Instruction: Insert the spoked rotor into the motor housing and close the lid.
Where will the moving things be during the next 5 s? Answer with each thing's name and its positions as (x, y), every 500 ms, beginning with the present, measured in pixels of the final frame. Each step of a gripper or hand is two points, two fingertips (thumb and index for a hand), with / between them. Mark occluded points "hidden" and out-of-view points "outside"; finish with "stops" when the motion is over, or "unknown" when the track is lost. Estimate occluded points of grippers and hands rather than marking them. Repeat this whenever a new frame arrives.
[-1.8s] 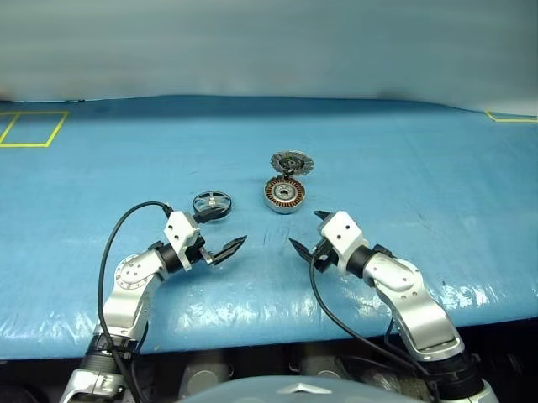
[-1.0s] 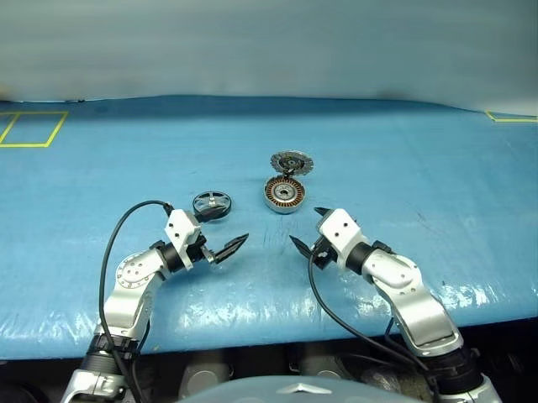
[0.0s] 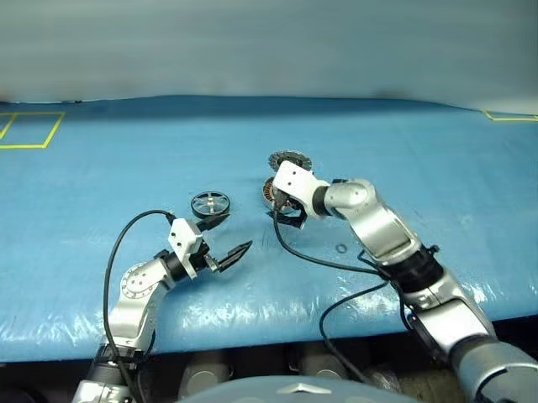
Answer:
motor housing with copper coils: (284, 195) (284, 195) (285, 199) (286, 219) (285, 231) stops
round metal motor lid: (292, 163) (292, 163) (292, 166) (292, 185) (291, 197) stops
small metal washer: (343, 249) (343, 249) (343, 249) hidden hidden hidden (343, 249) (343, 249) (343, 249) (341, 249) (322, 238)
left gripper: (230, 214)/(252, 241) (226, 222)/(249, 249) (227, 226)/(251, 252) (231, 227)/(254, 255) (233, 228)/(255, 257) (234, 228)/(255, 257) (240, 226)/(261, 257) (246, 227)/(265, 258) (248, 228)/(267, 260) (250, 228)/(269, 260) (257, 233)/(273, 269)
right gripper: (266, 213)/(279, 182) (271, 217)/(281, 186) (275, 218)/(283, 192) (278, 235)/(286, 212) (288, 246)/(300, 223) (303, 245)/(322, 221) (324, 245)/(352, 231) (327, 249)/(356, 239) (331, 250)/(348, 243) (335, 250)/(343, 246) (316, 239)/(325, 234)

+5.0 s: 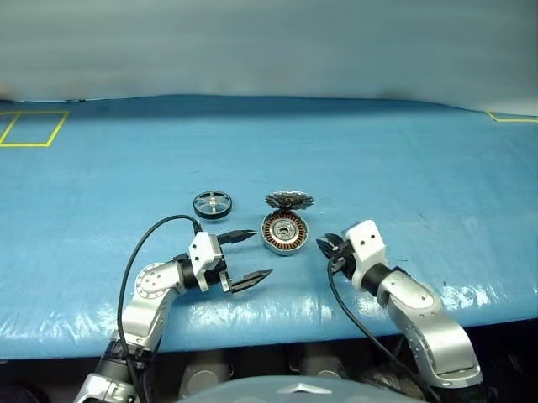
small metal washer: (322, 238) (293, 222) (286, 225) (283, 227) (282, 227) (282, 228) (283, 229) hidden (282, 230) stops
right gripper: (316, 239)/(325, 234) (288, 224)/(297, 217) (282, 228)/(290, 222) (279, 230)/(286, 223) (277, 229)/(285, 222) (273, 233)/(288, 219) (271, 231)/(286, 217) (274, 226)/(279, 221) (276, 228)/(280, 223) (277, 232)/(281, 228) (277, 234)/(282, 230)

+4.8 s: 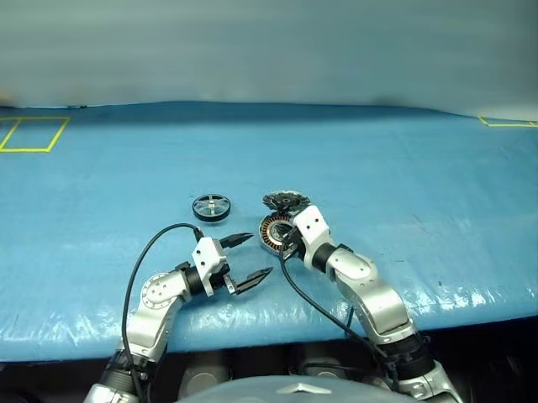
left gripper: (254, 234)/(273, 267) (253, 236)/(272, 269) (253, 238)/(271, 271) (250, 232)/(269, 264) (232, 207)/(250, 239) (211, 178)/(226, 210) (214, 176)/(223, 200) (217, 185)/(216, 204) (219, 193)/(214, 212) (213, 187)/(210, 209) (210, 201)/(208, 224)
right gripper: (278, 234)/(282, 230) (276, 233)/(280, 229) (274, 232)/(278, 228) (266, 235)/(269, 232) (269, 238)/(272, 235) (273, 239)/(274, 236) (275, 237)/(276, 234) (278, 242)/(280, 239) (281, 246)/(282, 243) stops

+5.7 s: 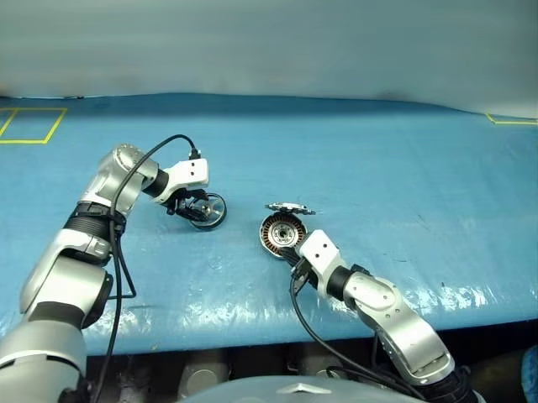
round metal motor lid: (291, 208) (290, 214) (289, 220) (289, 220) (291, 209) (294, 207) (297, 206) (296, 206) (297, 208) (298, 201) (297, 206)
spoked rotor: (207, 212) (204, 212) (204, 212) (203, 214) (225, 225) (272, 243) (282, 228) (283, 227) (287, 231) stops
left gripper: (209, 198)/(208, 219) (208, 201)/(206, 220) (209, 202)/(206, 220) (209, 205)/(204, 221) (228, 215)/(221, 236) (274, 231)/(267, 253) (283, 217)/(276, 238) (284, 217)/(277, 236) (287, 214)/(284, 237) (292, 197)/(291, 228) (259, 216)/(267, 249)
right gripper: (277, 250)/(280, 248) (276, 252)/(279, 250) (276, 254)/(278, 251) (277, 254)/(279, 252) (295, 252)/(297, 249) (302, 251)/(303, 249) (303, 256)/(304, 254) (301, 254)/(303, 251) (302, 254)/(303, 251) (301, 252)/(303, 249) (302, 248)/(303, 245)

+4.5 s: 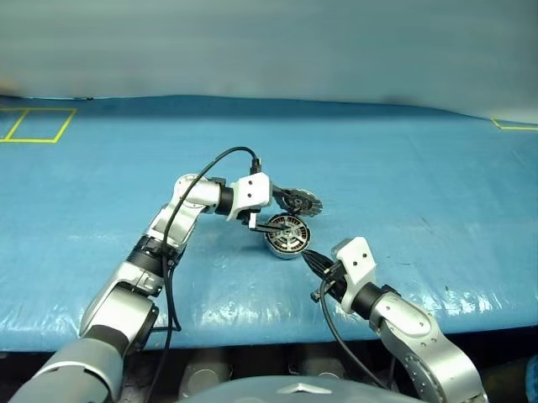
left gripper: (292, 197)/(291, 228) (259, 216)/(267, 249) (251, 222)/(262, 252) (247, 225)/(259, 254) stops
right gripper: (301, 252)/(303, 249) (302, 248)/(303, 245) (301, 246)/(302, 244) (301, 246)/(302, 243) (311, 248)/(312, 245) (321, 249)/(323, 247) (321, 249)/(323, 246) (320, 248)/(321, 245) stops
hand on the left: outside (398, 207)/(388, 221) (322, 231)/(302, 227) (292, 244)/(267, 229) (294, 245)/(268, 230) (296, 246)/(267, 233) (297, 249)/(266, 233) (298, 250)/(270, 234) stops
hand on the right: outside outside outside outside (489, 222)/(451, 225) (340, 227)/(309, 239) (338, 223)/(311, 239) (342, 224)/(314, 240) (373, 225)/(339, 239) (417, 231)/(376, 237) (419, 236)/(380, 240)

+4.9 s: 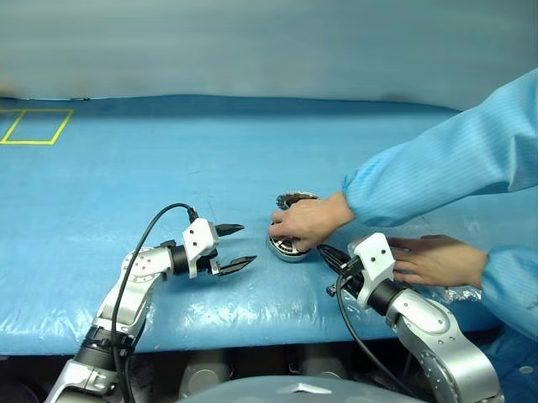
spoked rotor: (291, 235) (291, 235) (291, 235) (293, 236) (293, 236) (293, 236) (293, 236) (293, 236) (328, 211) (425, 222) hidden
hand on the left: (298, 249)/(272, 234) (299, 247)/(272, 235) (300, 246)/(272, 236) (301, 247)/(270, 237) (303, 247)/(268, 240) (302, 246)/(270, 240) (302, 247)/(271, 239) (302, 246)/(273, 239) (342, 215)/(313, 204) (438, 224)/(412, 212) (424, 245)/(400, 229)
hand on the right: (420, 238)/(381, 241) (412, 230)/(375, 237) (395, 224)/(360, 236) (358, 224)/(325, 240) (382, 223)/(345, 238) (350, 228)/(337, 233) (277, 246)/(259, 244) (321, 224)/(297, 220) (478, 214)/(449, 216) (518, 280)/(501, 277) outside

